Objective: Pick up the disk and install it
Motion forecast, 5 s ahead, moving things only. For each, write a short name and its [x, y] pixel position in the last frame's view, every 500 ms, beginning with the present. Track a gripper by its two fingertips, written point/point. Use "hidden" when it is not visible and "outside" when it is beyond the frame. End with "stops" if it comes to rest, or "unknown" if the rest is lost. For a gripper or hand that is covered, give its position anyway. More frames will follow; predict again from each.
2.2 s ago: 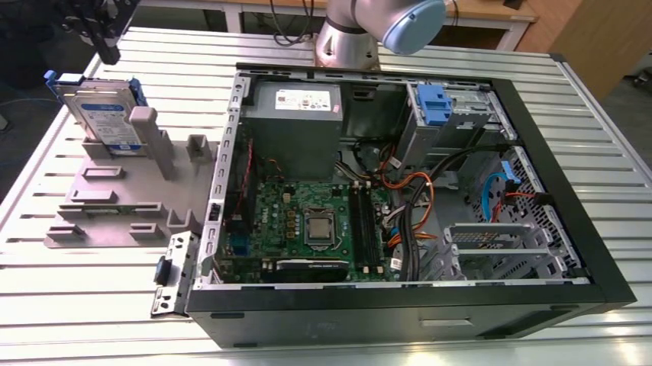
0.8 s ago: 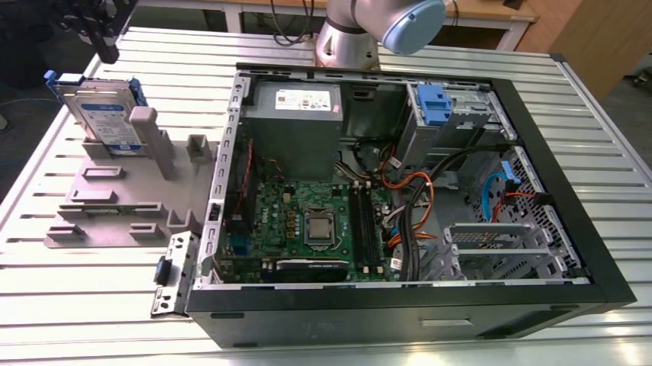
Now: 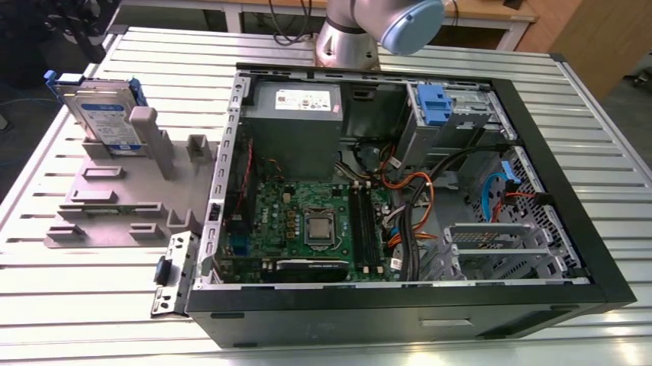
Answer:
gripper: [102, 63]/[101, 63] [98, 63]/[97, 63] [97, 63]/[97, 63] [97, 63]/[97, 63] [96, 63]/[96, 63] [85, 63]/[85, 63] [70, 63]/[69, 63] [57, 62]/[57, 62] stops

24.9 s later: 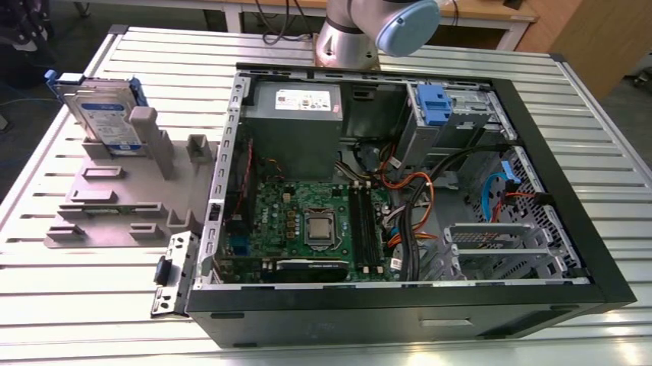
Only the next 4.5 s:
gripper: [52, 68]/[52, 69] [57, 70]/[57, 70] [62, 71]/[62, 72] [68, 67]/[60, 76] [72, 63]/[57, 81] [77, 64]/[57, 88] [81, 66]/[59, 93] [81, 71]/[60, 98] [83, 73]/[63, 100] [83, 76]/[65, 99]

